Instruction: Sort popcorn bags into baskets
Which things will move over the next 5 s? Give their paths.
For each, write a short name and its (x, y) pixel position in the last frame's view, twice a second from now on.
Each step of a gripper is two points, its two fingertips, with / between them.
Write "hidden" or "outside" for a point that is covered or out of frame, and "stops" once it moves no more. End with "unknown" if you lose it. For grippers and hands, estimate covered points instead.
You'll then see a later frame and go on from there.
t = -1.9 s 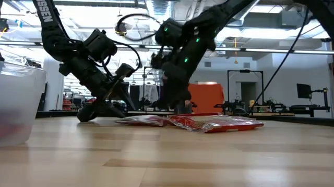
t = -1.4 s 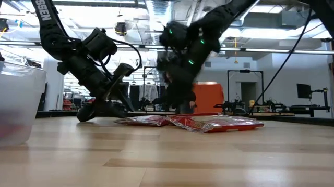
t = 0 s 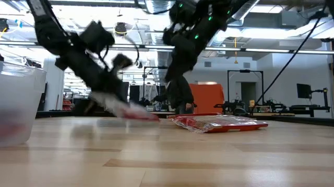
red popcorn bag: (124, 108) (66, 52) (20, 34) (4, 58) hidden hidden hidden hidden hidden hidden hidden
red popcorn bag: (217, 124) (217, 124) (217, 124) (217, 124) (217, 124) (217, 124) (217, 124) (217, 124) (217, 124) (217, 124) (198, 123)
robot's left gripper: (130, 105)/(131, 104) (80, 28)/(80, 28) outside outside outside outside outside outside (6, 29)/(17, 15) (104, 47)/(116, 32) (145, 92)/(156, 75)
robot's right gripper: (166, 81)/(166, 81) (192, 59)/(192, 59) (197, 67)/(197, 67) (197, 66)/(197, 67) (197, 66)/(197, 66) (196, 66)/(197, 66) (197, 66)/(197, 66) (197, 66)/(197, 66) (202, 69)/(202, 69) (237, 110)/(237, 110) (235, 125)/(235, 125)

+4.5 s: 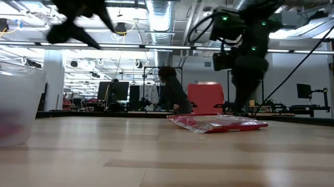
red popcorn bag: (217, 124) (198, 123) (178, 122) (156, 112) (121, 63) (86, 15) (39, 42) (10, 59) hidden hidden hidden
robot's left gripper: (104, 47)/(116, 32) (145, 92)/(156, 75) (149, 126)/(162, 108) (154, 120)/(157, 116) (158, 81)/(158, 80) (67, 1)/(67, 1) outside outside outside outside outside
robot's right gripper: (237, 110)/(237, 110) (235, 125)/(235, 125) (190, 125)/(190, 125) (183, 105)/(183, 105) (210, 61)/(211, 61) (221, 54)/(222, 54) (219, 61)/(219, 62) (220, 62)/(220, 62) (220, 63)/(221, 63) (220, 62)/(220, 63) (195, 66)/(195, 66)

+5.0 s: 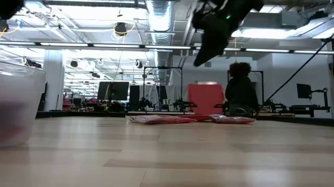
red popcorn bag: (160, 119) (160, 119) (160, 119) (160, 119) (160, 119) (160, 119) (154, 115) (150, 101) (95, 44) (42, 27) hidden
robot's left gripper: outside (83, 54)/(96, 37) (122, 86)/(133, 74) (139, 122)/(150, 109) (145, 122)/(155, 109) (145, 123)/(156, 109) (146, 123)/(155, 111) (149, 113)/(150, 112) (101, 38)/(102, 37) outside outside
robot's right gripper: (195, 66)/(195, 66) (177, 113)/(177, 113) (176, 116)/(176, 116) (174, 117)/(174, 117) (165, 107)/(165, 107) (177, 126)/(177, 126) (167, 123)/(167, 123) (187, 91)/(187, 91) (205, 65)/(205, 65) stops

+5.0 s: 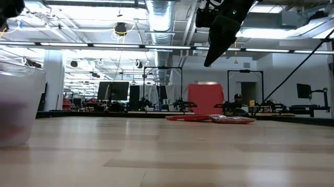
red popcorn bag: (192, 117) (192, 117) (192, 117) (192, 117) (192, 117) (182, 119) (181, 120) (181, 122) (182, 123) (190, 123) (180, 121)
robot's left gripper: outside outside outside outside (8, 23)/(25, 5) (97, 37)/(107, 23) (138, 76)/(146, 65) (180, 109)/(187, 96) (178, 107)/(183, 99) (169, 128)/(174, 118) (171, 127)/(176, 113)
robot's right gripper: (206, 66)/(206, 66) (205, 66)/(205, 66) (205, 66)/(205, 66) (205, 66)/(205, 66) (198, 84)/(198, 84) (197, 123)/(198, 123) (194, 114)/(194, 114) (204, 94)/(204, 95) (215, 115)/(215, 115) (215, 118)/(215, 118) (202, 133)/(202, 133)

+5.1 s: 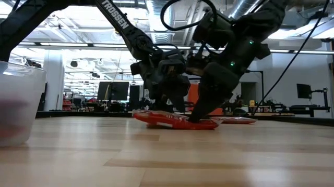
red popcorn bag: (176, 121) (180, 120) (137, 62) (68, 15) (23, 9) (7, 30) (5, 44) hidden hidden hidden hidden
red popcorn bag: (234, 120) (234, 120) (234, 120) (234, 120) (234, 120) (234, 120) (234, 120) (234, 120) (234, 120) (231, 120) (212, 121)
robot's left gripper: (170, 127)/(175, 114) (167, 124)/(168, 123) (133, 62)/(134, 61) outside outside outside outside outside (91, 27)/(99, 10) (153, 83)/(161, 73) (176, 126)/(189, 109)
robot's right gripper: (199, 132)/(199, 131) (211, 99)/(211, 99) (237, 66)/(237, 66) (238, 67)/(238, 67) (237, 67)/(237, 67) (238, 67)/(238, 67) (238, 67)/(238, 67) (237, 68)/(237, 68) (239, 92)/(239, 92) (230, 118)/(230, 118) (211, 118)/(211, 118)

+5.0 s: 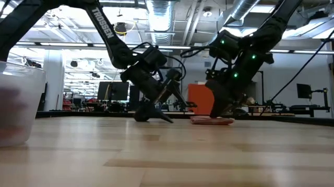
red popcorn bag: (212, 121) (212, 121) (196, 120) (181, 117) (167, 84) (106, 32) (23, 25) (1, 49) hidden hidden hidden
robot's left gripper: (176, 126)/(189, 109) (179, 120)/(191, 104) (181, 120)/(194, 104) (178, 124)/(188, 113) (183, 106)/(184, 106) (107, 4)/(107, 3) outside outside outside outside outside
robot's right gripper: (211, 118)/(211, 118) (220, 100)/(220, 100) (204, 125)/(204, 125) (193, 120)/(194, 120) (215, 70)/(215, 70) (241, 57)/(241, 58) (237, 63)/(237, 64) (235, 64)/(235, 64) (235, 64)/(235, 64) (233, 63)/(234, 63) (226, 1)/(226, 2)

